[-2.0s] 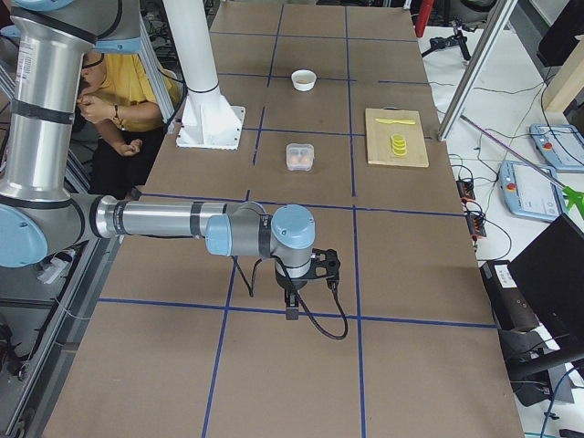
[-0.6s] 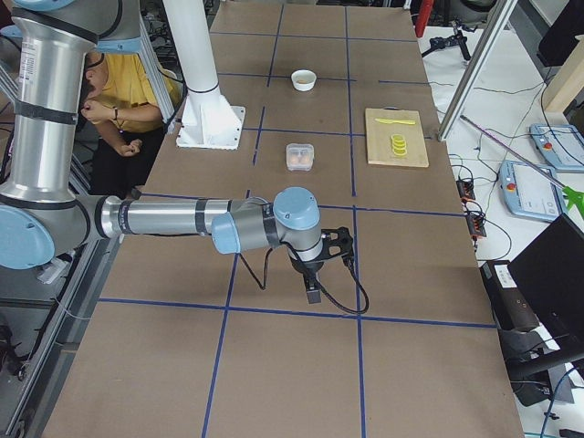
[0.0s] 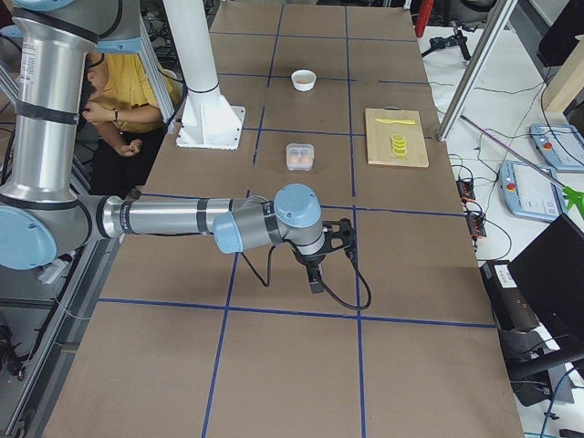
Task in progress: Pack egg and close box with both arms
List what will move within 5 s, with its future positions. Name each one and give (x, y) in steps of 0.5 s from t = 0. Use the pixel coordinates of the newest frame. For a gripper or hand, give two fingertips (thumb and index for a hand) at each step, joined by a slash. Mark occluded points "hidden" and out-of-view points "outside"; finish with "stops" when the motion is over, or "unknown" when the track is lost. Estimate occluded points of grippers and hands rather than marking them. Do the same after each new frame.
hand on the right: (89, 104)/(83, 110) (89, 107)/(82, 114) (97, 118)/(93, 128) (121, 145)/(127, 161) (123, 146)/(129, 162) (122, 146)/(126, 162) (116, 148)/(121, 165) (118, 147)/(122, 162) (120, 146)/(123, 160) stops
robot's left gripper: outside outside (334, 12)/(326, 17) (318, 45)/(316, 49) (309, 63)/(308, 67) (304, 74)/(302, 78) (304, 78)/(301, 82) (304, 79)/(301, 83) stops

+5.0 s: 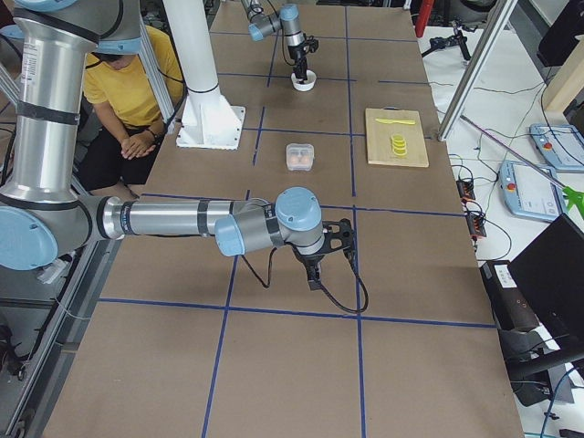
brown egg: (303, 82) (303, 82) (303, 82) (307, 83) (314, 84) (322, 85) (317, 98) (311, 112) (302, 129) (296, 142) (295, 146)
hand on the left: (136, 146)/(136, 155) (130, 147)/(128, 157) (124, 149)/(121, 159) (120, 151)/(115, 163) (119, 155)/(112, 167) (119, 159)/(110, 171) (126, 159)/(120, 167) stops
hand on the right: (121, 144)/(123, 157) (115, 145)/(115, 158) (109, 146)/(107, 158) (108, 151)/(106, 163) (114, 160)/(112, 172) (119, 169)/(118, 180) (123, 173)/(122, 183) stops
robot's left gripper: (304, 82)/(301, 87) (304, 83)/(301, 87) (304, 84)/(301, 88) (305, 81)/(302, 85) (312, 80)/(309, 83) (326, 86)/(319, 90) (326, 96)/(318, 98) (313, 118)/(304, 120) (304, 134)/(294, 136) (300, 143)/(291, 146) (299, 145)/(290, 148)

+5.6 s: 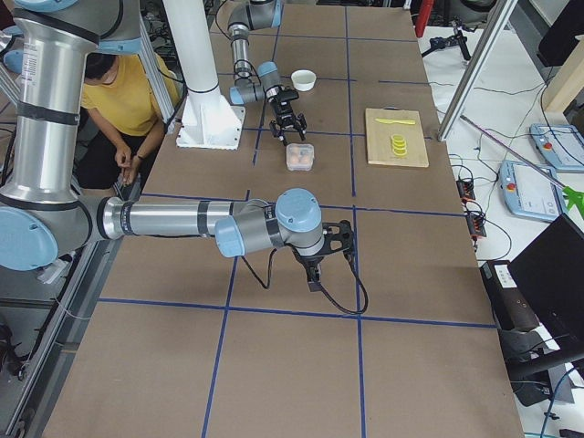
hand on the left: (130, 162)/(124, 167) (129, 162)/(124, 168) (128, 164)/(123, 169) (127, 167)/(122, 174) (127, 171)/(122, 179) (125, 173)/(121, 182) (123, 170)/(118, 178) (122, 170)/(117, 177) (121, 171)/(117, 178) (120, 172)/(117, 178) outside
robot's left gripper: (302, 142)/(285, 146) (303, 136)/(286, 141) (314, 124)/(295, 130) (325, 98)/(307, 105) (353, 59)/(338, 69) (369, 8)/(356, 20) outside/(347, 2) outside outside stops
robot's right gripper: (313, 252)/(316, 283) (313, 252)/(317, 283) (312, 253)/(316, 284) (313, 253)/(316, 285) (312, 255)/(316, 286) (312, 254)/(316, 285) (313, 254)/(317, 285) (314, 248)/(319, 279) (315, 227)/(318, 255) (309, 198)/(309, 213) (302, 182)/(302, 183)

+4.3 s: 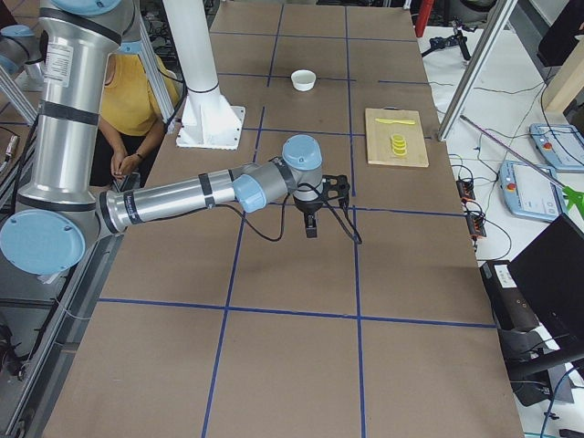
hand on the left: (120, 172)/(117, 178) outside outside outside (130, 163)/(126, 168) (132, 160)/(127, 165) (133, 155)/(129, 161) (135, 150)/(132, 156) (140, 142)/(137, 148) (144, 135)/(142, 140) (142, 133)/(141, 139)
robot's right gripper: (311, 206)/(311, 229) (304, 188)/(303, 193) (302, 162)/(302, 162) (306, 140)/(306, 141) (310, 142)/(309, 148) (319, 167)/(317, 187) (319, 218)/(322, 242) (306, 257)/(311, 286) (283, 279)/(283, 311) stops

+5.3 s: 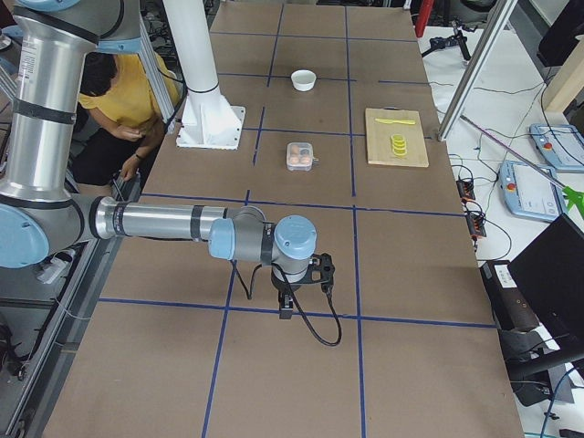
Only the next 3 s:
hand on the left: (141, 132)/(141, 138) (139, 132)/(137, 138) (137, 132)/(134, 139) (136, 132)/(135, 138) (133, 134)/(133, 141) (128, 142)/(127, 148) (123, 149)/(120, 156)

